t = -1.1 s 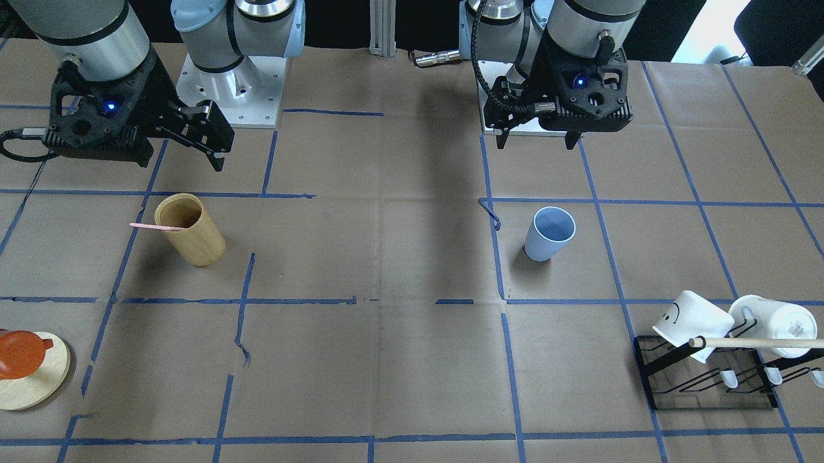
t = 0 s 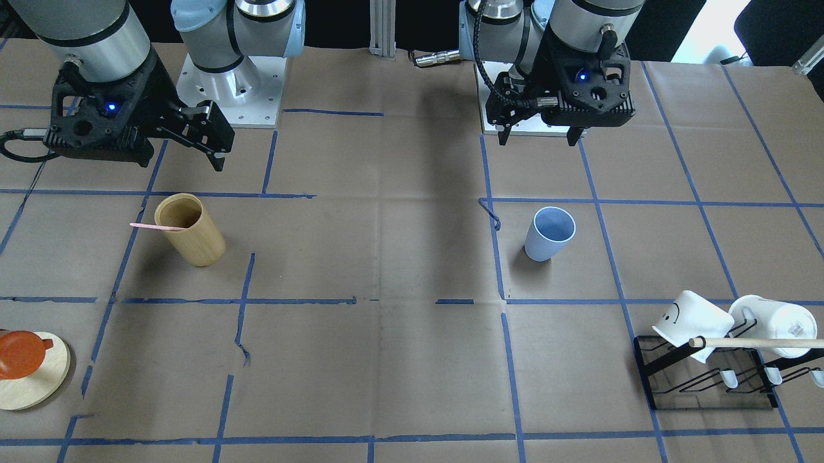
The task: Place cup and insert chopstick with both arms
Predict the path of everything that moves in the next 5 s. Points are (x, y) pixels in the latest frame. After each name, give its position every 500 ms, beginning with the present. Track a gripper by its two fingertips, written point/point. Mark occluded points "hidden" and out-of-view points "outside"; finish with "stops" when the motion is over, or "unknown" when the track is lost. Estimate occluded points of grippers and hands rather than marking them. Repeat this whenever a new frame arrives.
light blue cup: (548, 234) (548, 234) (548, 234) (548, 234) (548, 234) (547, 237) (522, 249) (449, 277) (413, 280) (378, 283) (377, 283)
pink chopstick: (160, 228) (160, 228) (160, 228) (160, 228) (160, 228) (161, 228) (160, 228) (153, 222) (158, 196) (166, 174) (195, 193)
robot's left gripper: (567, 142)/(504, 141) (564, 162)/(507, 159) (554, 217)/(507, 214) (548, 225)/(514, 224) (533, 228)/(527, 228) (531, 229)/(529, 229) (518, 236)/(516, 236) (414, 275)/(411, 275) (361, 274)/(358, 275) (363, 276)/(356, 278) (395, 255)/(350, 263)
robot's right gripper: (219, 167)/(151, 163) (178, 175)/(108, 170) (121, 208)/(53, 203) (154, 233)/(95, 225) (172, 231)/(119, 223) (160, 234)/(133, 230) (146, 233)/(143, 233) (116, 228)/(112, 227) (96, 197)/(91, 197) (132, 183)/(127, 183) (158, 185)/(153, 185)

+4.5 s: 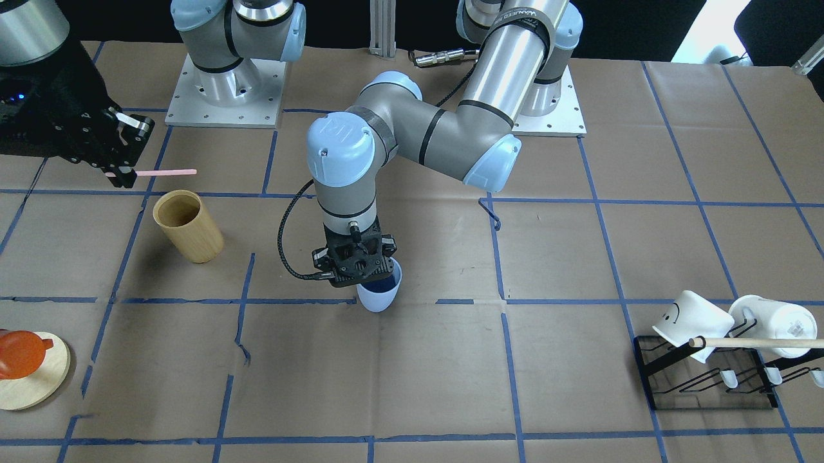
pink chopstick: (163, 172) (193, 192) (222, 211) (237, 221) hidden hidden hidden hidden hidden (359, 292) (359, 292)
robot's left gripper: (363, 276)/(357, 277) (390, 259)/(349, 266) (486, 184)/(426, 188) (558, 142)/(496, 141) (580, 142)/(519, 142) stops
robot's right gripper: (128, 184)/(124, 183) (158, 185)/(153, 184) (173, 209)/(169, 209) (270, 272)/(265, 271) (353, 299)/(348, 299) (354, 316)/(350, 315) (357, 320)/(353, 320) (366, 320)/(343, 316) (356, 287)/(291, 274) (244, 203)/(175, 182) (209, 168)/(143, 151)

